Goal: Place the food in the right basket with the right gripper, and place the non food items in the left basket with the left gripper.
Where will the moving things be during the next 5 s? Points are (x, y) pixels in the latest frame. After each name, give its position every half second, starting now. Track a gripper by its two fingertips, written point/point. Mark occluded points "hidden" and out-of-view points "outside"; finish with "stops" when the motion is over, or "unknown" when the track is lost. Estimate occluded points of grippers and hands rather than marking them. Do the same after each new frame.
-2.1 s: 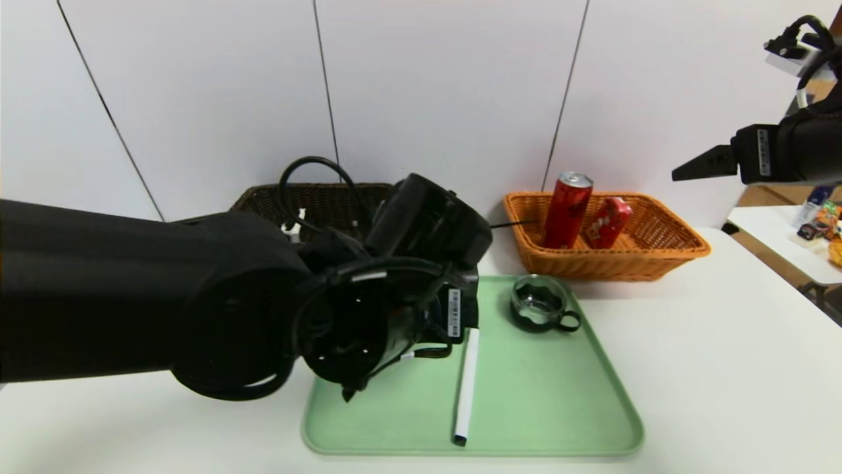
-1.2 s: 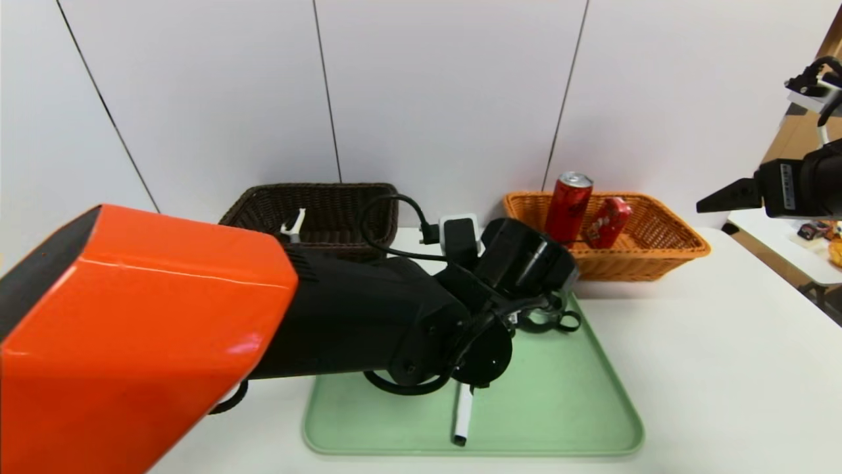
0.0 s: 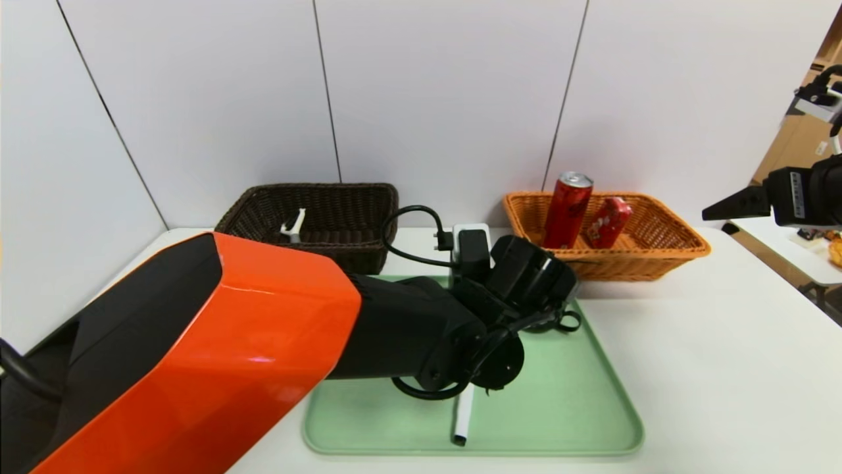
dark green bottle: hidden hidden hidden hidden hidden hidden (324, 179) (332, 193) (340, 208) (345, 218) (346, 219)
robot's left gripper: (437, 292)/(499, 291) (436, 289)/(490, 288) (450, 289)/(470, 288) (456, 274)/(478, 274) (430, 199)/(456, 200) (322, 168)/(345, 164) (319, 182)/(338, 179) (331, 209)/(348, 206) (334, 212)/(351, 209) (331, 218)/(356, 214) (320, 190)/(363, 183)
robot's right gripper: (721, 217)/(799, 220) (720, 218)/(798, 221) (719, 221)/(797, 225) (719, 224)/(796, 227) (717, 224)/(794, 227) (715, 224)/(792, 226) (718, 223)/(796, 226) (713, 230)/(789, 232) (706, 233)/(780, 234) stops

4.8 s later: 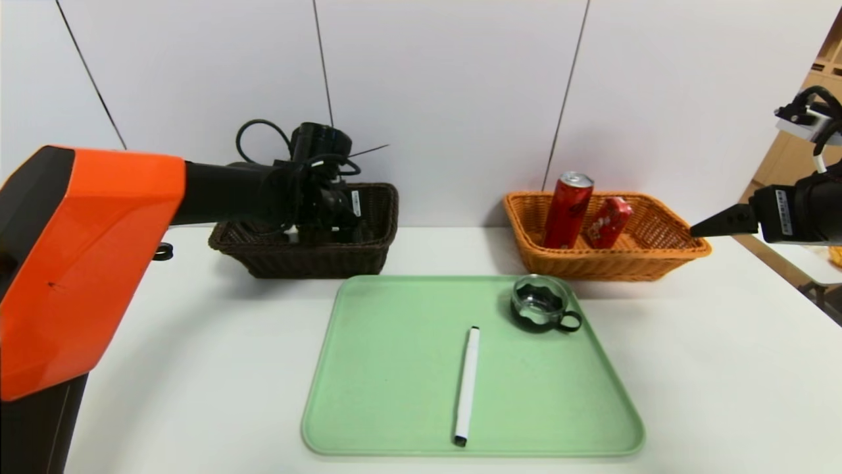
white marker pen: (467, 386) (467, 386) (467, 386) (467, 386) (467, 386) (467, 386) (467, 385) (471, 362) (449, 268) (353, 164) (283, 184)
robot's left gripper: (323, 212)/(359, 207) (344, 207)/(403, 206) (395, 299)/(470, 316) (424, 347)/(498, 370) (429, 356)/(500, 380) (435, 364)/(505, 387) (458, 376)/(490, 385) (470, 380)/(475, 382) (460, 249)/(466, 248) (326, 142)/(329, 139) (278, 182)/(282, 179)
robot's right gripper: (709, 234)/(783, 236) (706, 242)/(779, 245) (703, 248)/(776, 250) (700, 259)/(773, 261) (698, 263)/(771, 266) stops

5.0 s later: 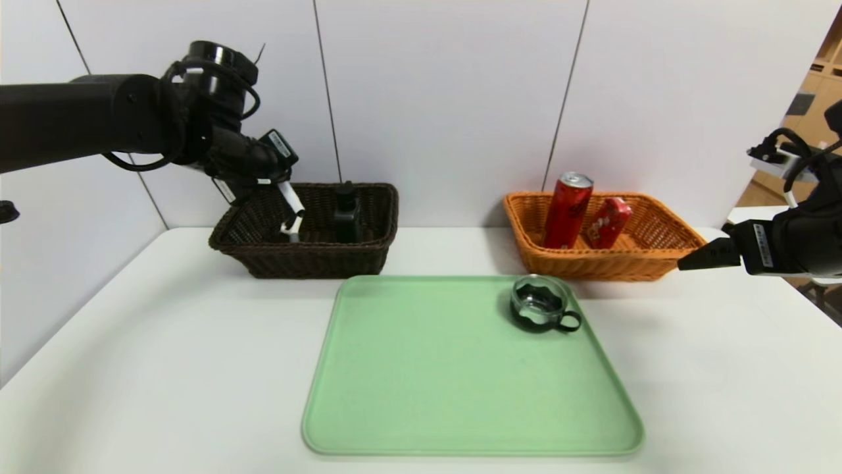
white marker pen: (283, 184) (286, 213) (289, 226) (299, 233) (301, 234) hidden hidden (301, 234) stops
robot's left gripper: (278, 182)/(282, 179) (283, 210)/(286, 208) (273, 223)/(295, 206) (295, 180)/(339, 154) (422, 216)/(490, 203) (473, 272)/(543, 271) (474, 282)/(539, 286) (475, 287)/(539, 294) stops
robot's right gripper: (695, 267)/(767, 269) (694, 268)/(767, 270) (694, 268)/(766, 270) (694, 268)/(767, 269) (692, 272)/(765, 274) (690, 281)/(762, 283) (689, 292)/(761, 293) (688, 298)/(759, 299) stops

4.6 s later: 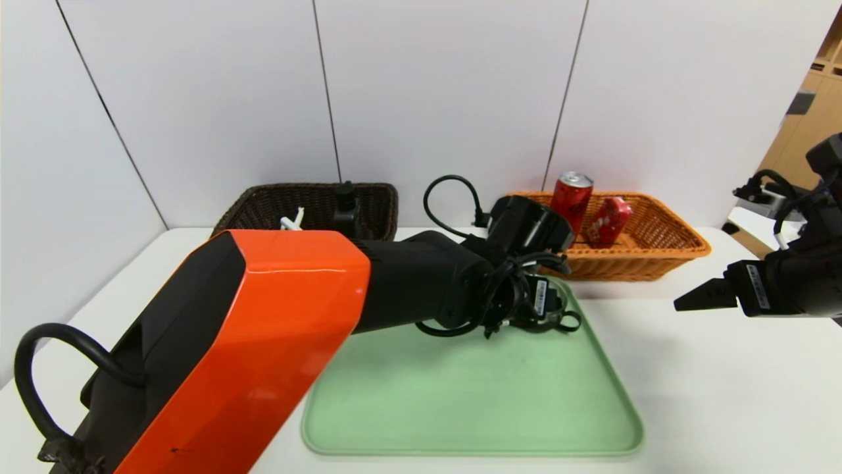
glass cup with black handle: (541, 304) (541, 304) (541, 304) (533, 293) (537, 265) (499, 178) (320, 142) (261, 178) (271, 205) (268, 228) (272, 233)
robot's left gripper: (481, 283)/(543, 294) (482, 286)/(544, 297) (497, 289)/(524, 294) (507, 283)/(509, 283) (505, 255)/(508, 255) (459, 160)/(462, 158) (266, 145)/(268, 144) (228, 185)/(230, 184) (245, 209)/(247, 208) (236, 214)/(263, 203) (178, 146)/(234, 129)
robot's right gripper: (692, 308)/(764, 309) (691, 304)/(763, 304) (692, 305)/(764, 305) (691, 305)/(763, 304) (689, 305)/(761, 304) (687, 297)/(759, 296) (682, 287)/(752, 286) (681, 287)/(752, 285) (681, 287)/(751, 285) (682, 288)/(753, 287) (692, 283)/(765, 281)

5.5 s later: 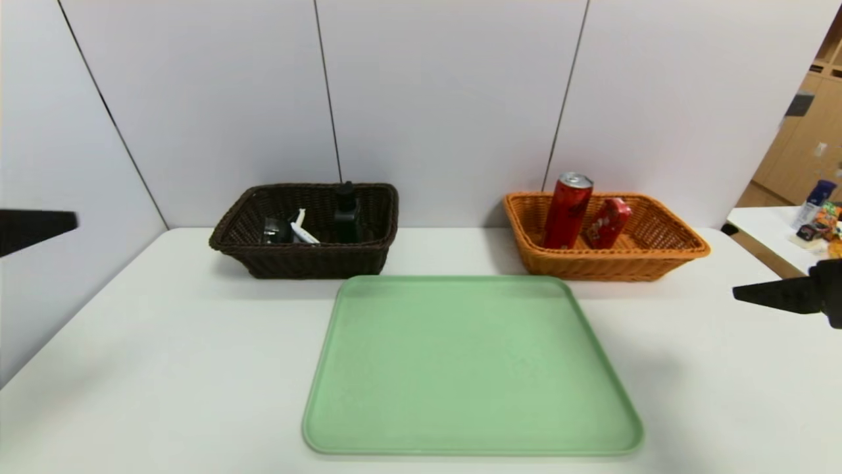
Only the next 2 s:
robot's left gripper: outside/(53, 218) outside outside outside outside
robot's right gripper: (756, 295)/(838, 284) outside outside stops

